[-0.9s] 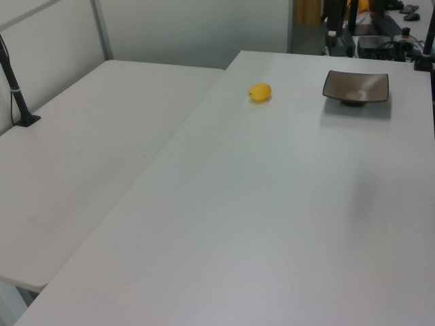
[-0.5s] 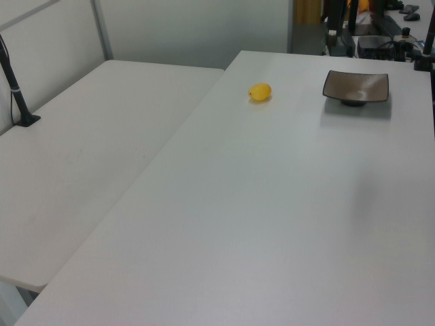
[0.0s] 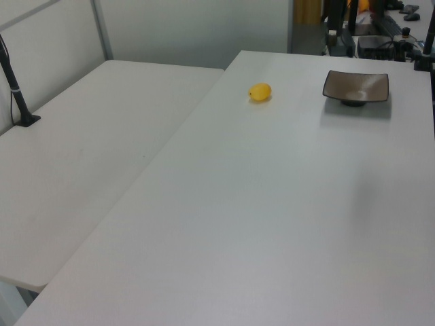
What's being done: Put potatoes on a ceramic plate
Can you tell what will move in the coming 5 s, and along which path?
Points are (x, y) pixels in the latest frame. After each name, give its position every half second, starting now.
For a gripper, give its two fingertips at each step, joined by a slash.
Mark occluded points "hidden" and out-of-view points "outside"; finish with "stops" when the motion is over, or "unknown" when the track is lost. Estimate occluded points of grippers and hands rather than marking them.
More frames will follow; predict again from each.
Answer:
gripper: (336, 36)/(331, 45) (336, 37)/(331, 46) (335, 36)/(332, 45) (335, 31)/(340, 40) (319, 38)/(321, 49) (298, 29)/(295, 42) (279, 40)/(275, 55) (267, 51)/(262, 68) (263, 70)/(260, 88) (263, 82)/(260, 100) (259, 88)/(258, 102)

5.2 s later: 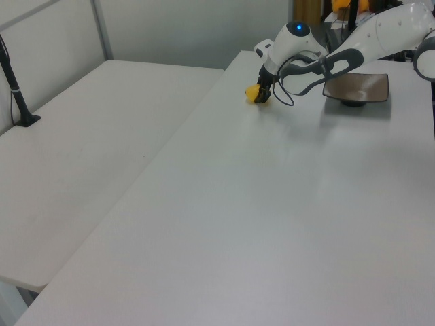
yellow potato: (257, 93) (256, 79) (280, 50) (317, 31) (353, 52) (359, 74) (358, 85) (357, 88) stops
gripper: (258, 88)/(257, 101) (254, 75)/(253, 89) (279, 41)/(276, 54) (318, 29)/(315, 40) (354, 50)/(350, 59) (362, 75)/(360, 83) (358, 83)/(357, 92) (353, 72)/(352, 84) (368, 26)/(365, 35) (369, 20)/(361, 28) (355, 37)/(348, 48)

